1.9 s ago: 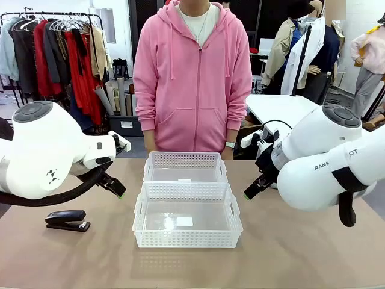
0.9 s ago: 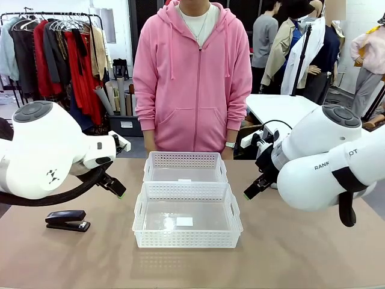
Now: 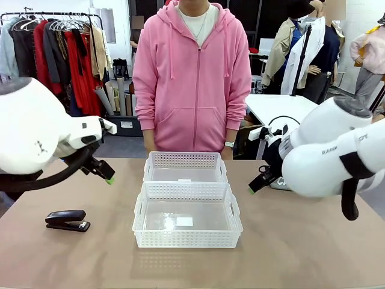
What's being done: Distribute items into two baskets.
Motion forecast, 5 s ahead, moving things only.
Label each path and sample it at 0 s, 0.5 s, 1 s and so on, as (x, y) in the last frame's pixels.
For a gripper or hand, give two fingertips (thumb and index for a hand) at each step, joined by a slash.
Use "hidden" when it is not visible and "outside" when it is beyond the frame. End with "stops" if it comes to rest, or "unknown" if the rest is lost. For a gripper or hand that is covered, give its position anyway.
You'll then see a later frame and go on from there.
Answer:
hand on the left: (156, 160)/(153, 168) (156, 160)/(153, 168) (156, 160)/(153, 168) (155, 160)/(152, 167) (156, 159)/(153, 167) (162, 158)/(159, 166) (161, 157)/(158, 164) (150, 159)/(147, 167) (147, 163)/(144, 171) (148, 162)/(145, 170) (150, 160)/(147, 168)
hand on the right: (221, 163)/(224, 170) (221, 163)/(224, 170) (221, 163)/(224, 170) (223, 162)/(226, 169) (224, 157)/(229, 161) (257, 131)/(269, 137) (274, 144)/(289, 154) (269, 143)/(284, 152) (271, 145)/(286, 153) (269, 144)/(284, 153) (267, 143)/(283, 153)
robot's left gripper: (112, 182)/(91, 172) (88, 160)/(68, 155) (51, 128)/(35, 132) (20, 114)/(6, 121) (12, 110)/(1, 116) stops
robot's right gripper: (271, 180)/(251, 191) (287, 159)/(269, 163) (316, 151)/(303, 146) (351, 146)/(343, 139) (375, 144)/(367, 136) (382, 146)/(375, 138) (382, 147)/(375, 139) (382, 147)/(375, 139) (382, 147)/(375, 139) (371, 146)/(361, 141) (349, 139)/(339, 141)

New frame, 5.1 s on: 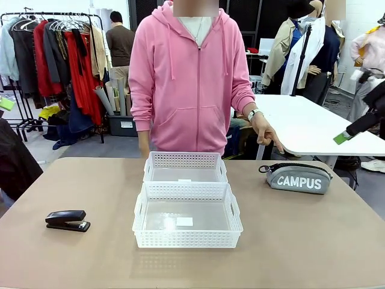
hand on the left: (150, 160)/(147, 168) (153, 160)/(150, 168) (156, 159)/(153, 167) (159, 159)/(156, 167) stops
hand on the right: (267, 143)/(283, 153) (268, 143)/(283, 153) (269, 143)/(284, 153) (269, 144)/(285, 153) (267, 144)/(282, 153) (266, 144)/(280, 154) (266, 144)/(280, 154) (266, 144)/(280, 154) (266, 144)/(280, 153) (260, 144)/(273, 153) (238, 148)/(243, 154)
robot's right gripper: (344, 139)/(335, 142) (325, 135)/(321, 142) (317, 139)/(320, 149) (315, 148)/(319, 159) (309, 157)/(313, 167) (306, 166)/(310, 176) (305, 166)/(309, 177) (305, 166)/(309, 177) (304, 169)/(308, 180) (301, 174)/(306, 185) (301, 175)/(306, 186)

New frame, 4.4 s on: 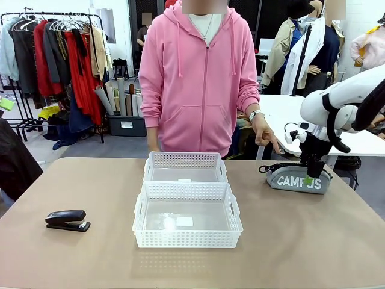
gray CAMPUS pencil case: (299, 178) (299, 178) (299, 179) (299, 178) (299, 173) (300, 166) (307, 154) (313, 143) stops
hand on the left: (159, 158)/(155, 166) (159, 157)/(156, 165) (159, 157)/(156, 165) (159, 157)/(155, 165) (157, 158)/(154, 166) (156, 159)/(153, 167) (155, 160)/(152, 167) (155, 160)/(151, 168) (153, 160)/(150, 168) (158, 157)/(154, 166) (189, 120)/(190, 120)
hand on the right: (265, 144)/(279, 153) (242, 147)/(249, 154) (229, 153)/(232, 159) (228, 159)/(232, 166) (226, 160)/(229, 167) (224, 161)/(227, 169) stops
robot's right gripper: (301, 173)/(306, 184) (301, 175)/(306, 186) (302, 179)/(305, 185) (303, 182)/(303, 183) (303, 182)/(303, 182) (302, 164)/(302, 165) (308, 149)/(308, 150) (316, 144)/(317, 145) stops

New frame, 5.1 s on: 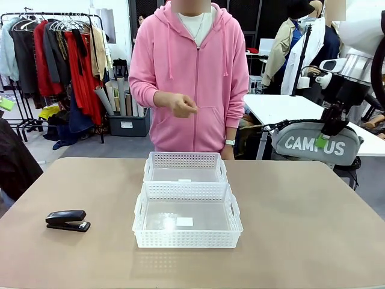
gray CAMPUS pencil case: (316, 142) (316, 142) (316, 142) (316, 142) (316, 142) (316, 142) (313, 142) (300, 142) (287, 142) (274, 142) (258, 146)
hand on the left: (196, 111)/(198, 108) (189, 130)/(197, 128) (188, 136)/(195, 131) (188, 141)/(194, 134) (188, 142)/(195, 135) (188, 143)/(195, 136) (189, 144)/(196, 138) (189, 145)/(196, 139) (189, 146)/(196, 140) (190, 147)/(197, 140) (194, 132)/(198, 123)
robot's right gripper: (318, 146)/(319, 146) (318, 146)/(319, 146) (318, 146)/(319, 146) (318, 146)/(319, 146) (318, 146)/(319, 146) (318, 146)/(319, 146) (318, 146)/(318, 147) (306, 147)/(307, 147) (291, 144)/(290, 145) (277, 144)/(277, 145) (262, 149)/(261, 150)

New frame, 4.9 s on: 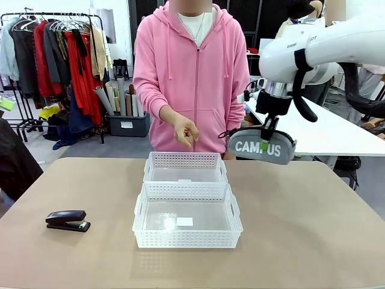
gray CAMPUS pencil case: (260, 145) (248, 151) (264, 151) (311, 162) (317, 171) (318, 173) (318, 173) (318, 173) (318, 173) (316, 173) (307, 176)
hand on the left: (190, 147)/(197, 140) (210, 73)/(199, 54) (224, 64)/(210, 41) (226, 62)/(211, 39) (224, 65)/(211, 42) (226, 66)/(213, 44) (224, 75)/(214, 55) (201, 125)/(191, 128) (185, 155)/(176, 172) (183, 152)/(175, 168) (182, 150)/(173, 166)
robot's right gripper: (265, 148)/(265, 148) (252, 153)/(251, 153) (254, 153)/(254, 154) (314, 166)/(314, 167) (320, 175)/(320, 176) (319, 176)/(320, 177) (319, 176)/(320, 177) (319, 176)/(320, 177) (319, 176)/(320, 177) (319, 176)/(320, 177) (309, 178)/(310, 179)

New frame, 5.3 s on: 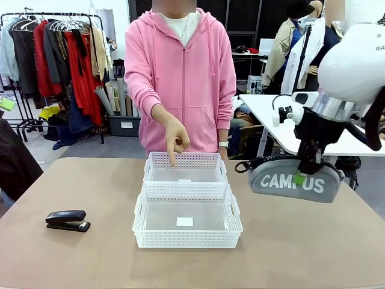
gray CAMPUS pencil case: (295, 179) (279, 184) (259, 191) (238, 194) (217, 194) (204, 197) (194, 202) (191, 208) (190, 214) (191, 219) (191, 219)
hand on the left: (182, 150)/(173, 166) (183, 149)/(175, 164) (188, 151)/(180, 165) (189, 153)/(180, 169) (187, 155)/(179, 171) (187, 155)/(178, 170) (187, 155)/(179, 169) (189, 140)/(197, 140) (155, 160)/(151, 167) (161, 160)/(158, 168) (162, 161)/(158, 169)
robot's right gripper: (297, 182)/(297, 183) (282, 187)/(282, 188) (263, 194)/(263, 195) (240, 197)/(240, 198) (221, 196)/(221, 198) (206, 199)/(205, 201) (198, 203)/(198, 205) (195, 210)/(195, 212) (194, 215)/(194, 216) (194, 205)/(192, 215) (207, 188)/(203, 209)

